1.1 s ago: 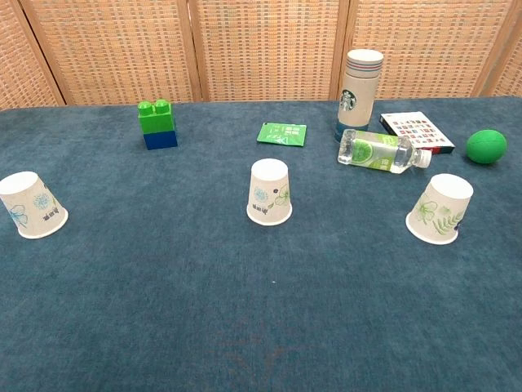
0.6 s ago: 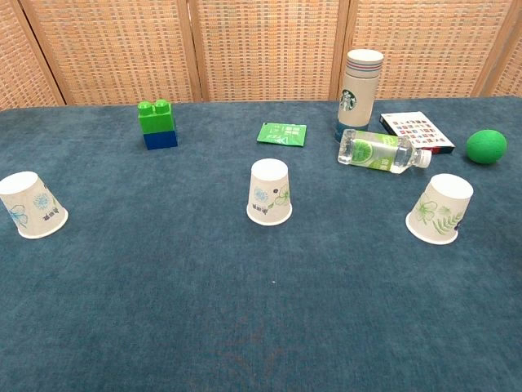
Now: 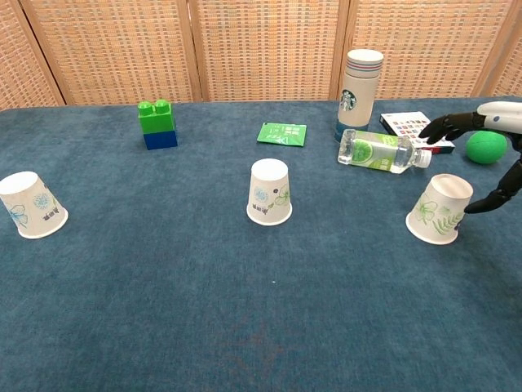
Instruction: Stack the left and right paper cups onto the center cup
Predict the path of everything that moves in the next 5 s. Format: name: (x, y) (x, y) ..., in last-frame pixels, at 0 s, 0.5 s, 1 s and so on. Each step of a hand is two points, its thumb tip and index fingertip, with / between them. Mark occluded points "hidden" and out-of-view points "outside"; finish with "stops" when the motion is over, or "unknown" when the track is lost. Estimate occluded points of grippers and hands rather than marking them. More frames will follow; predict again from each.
paper cup with green leaf print: (439, 210) (439, 211) (422, 195) (365, 157) (287, 130) (263, 142) (268, 148) (274, 170) (273, 186) stops
right robot hand: (466, 210)/(420, 136) (446, 214)/(420, 174) (425, 194)/(408, 165) (366, 154)/(352, 128) (282, 128)/(269, 102) (254, 141)/(242, 117) (255, 148)/(242, 125) (260, 159)/(238, 127) (313, 154)/(265, 86) outside outside

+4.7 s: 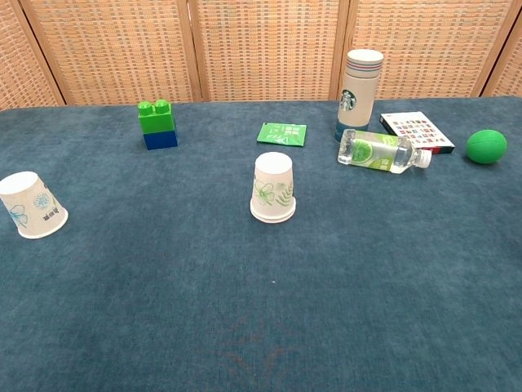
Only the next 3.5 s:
paper cup with blue flower print: (33, 206) (33, 206) (33, 204) (51, 152) (138, 91) (244, 121) (261, 136) (271, 165)
left robot hand: outside outside (28, 213)/(51, 173) (54, 153)/(62, 124) (138, 94)/(149, 61) (250, 124)/(263, 96) (268, 139)/(280, 112) (275, 142)/(305, 78)

